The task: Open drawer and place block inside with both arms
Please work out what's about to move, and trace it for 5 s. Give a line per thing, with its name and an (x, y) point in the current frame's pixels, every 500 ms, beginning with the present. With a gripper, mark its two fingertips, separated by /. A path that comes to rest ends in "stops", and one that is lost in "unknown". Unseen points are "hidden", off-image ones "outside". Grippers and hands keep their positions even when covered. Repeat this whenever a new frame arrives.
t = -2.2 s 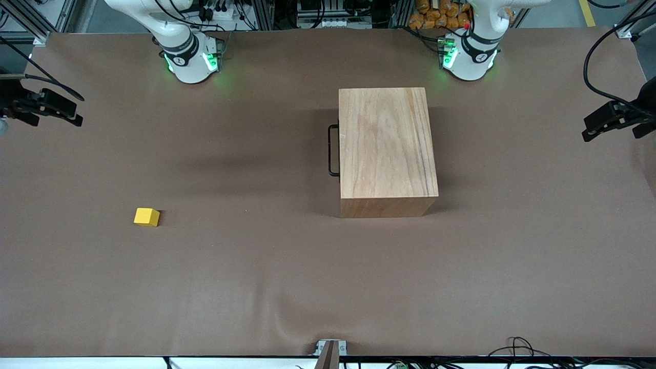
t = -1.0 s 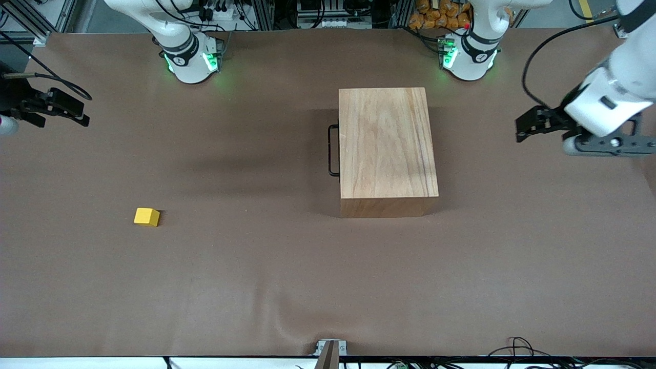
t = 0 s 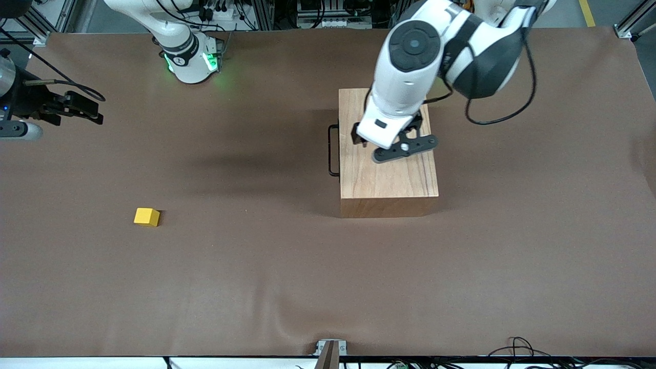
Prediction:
wooden drawer with black handle: (379, 151) (379, 151) (379, 151) (379, 151) (379, 151) (379, 151) (379, 151) (379, 151) (379, 151) (374, 151) (366, 151)
robot's left gripper: (366, 143)/(401, 134) (309, 135)/(343, 132) (291, 141)/(322, 138) (296, 148)/(326, 145) (297, 150)/(326, 146) (299, 151)/(328, 148) (300, 150)/(328, 148) (305, 147)/(332, 145) (304, 146)/(331, 144) (297, 150)/(325, 149) (289, 147)/(317, 147)
robot's right gripper: (61, 122)/(100, 121) (43, 99)/(84, 101) (44, 97)/(86, 99) (48, 102)/(89, 104) (51, 114)/(91, 116) (49, 128)/(89, 131) (65, 152)/(103, 154) (76, 157)/(112, 159) (80, 167)/(117, 169) (86, 175)/(122, 177) (101, 176)/(136, 176)

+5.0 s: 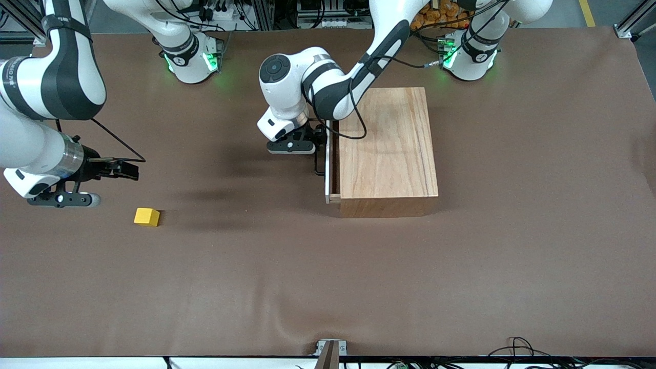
wooden drawer with black handle: (366, 151) (363, 151) (353, 151) (346, 150) (340, 150) (335, 150) (331, 150) stops
robot's left gripper: (289, 147)/(317, 147) (286, 146)/(314, 147) (276, 145)/(304, 146) (268, 143)/(296, 146) (263, 142)/(292, 145) (257, 141)/(285, 145) (251, 140)/(280, 145) (251, 139)/(279, 144) (251, 139)/(280, 143) (248, 118)/(276, 121) (249, 109)/(278, 111)
robot's right gripper: (101, 176)/(136, 176) (102, 179)/(137, 179) (104, 180)/(138, 180) (87, 182)/(121, 180) (100, 192)/(128, 193) (117, 224)/(144, 224) (125, 229)/(151, 229) (128, 225)/(154, 223) (134, 222)/(157, 218) (142, 222)/(157, 219) (127, 225)/(143, 221)

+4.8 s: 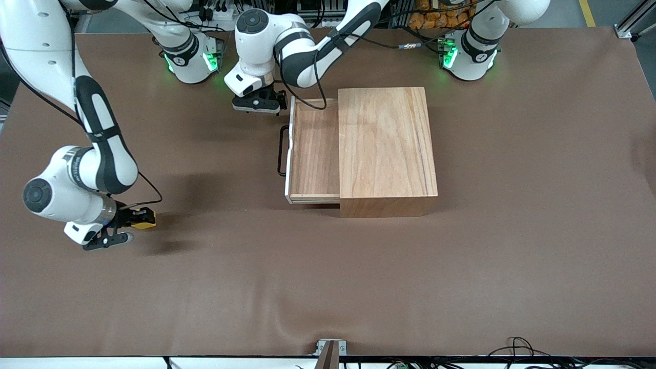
yellow block: (144, 219) (126, 222) (142, 219) (201, 198) (274, 163) (306, 147) (310, 160) (315, 173) (311, 173) stops
robot's left gripper: (248, 110)/(276, 112) (253, 104)/(284, 105) (289, 119)/(325, 119) (364, 143)/(405, 142) (442, 153)/(486, 152) (506, 155)/(552, 159) (524, 129)/(570, 133) (544, 126)/(591, 127) (562, 129)/(610, 131) (563, 131)/(611, 133) (573, 134)/(620, 137)
robot's right gripper: (136, 224)/(151, 220) (118, 229)/(135, 223) (125, 228)/(142, 221) (187, 213)/(204, 206) (284, 154)/(303, 151) (293, 150)/(311, 151) (298, 162)/(315, 163) (305, 174)/(325, 176) (297, 179)/(325, 183) (267, 184)/(297, 189) (174, 202)/(205, 202)

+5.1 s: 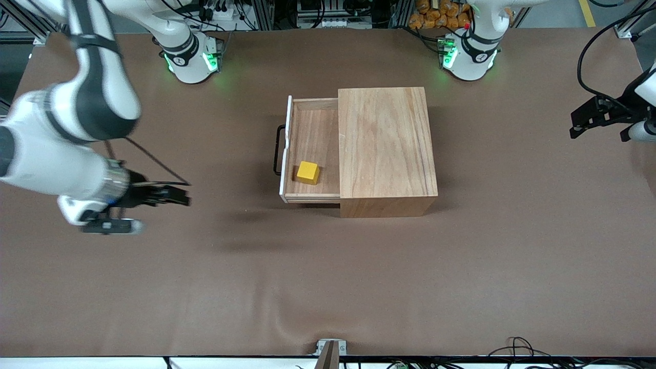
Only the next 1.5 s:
robot's right gripper: (155, 202)/(186, 201) (58, 173)/(92, 172) (34, 136)/(73, 135) (34, 126)/(73, 127)

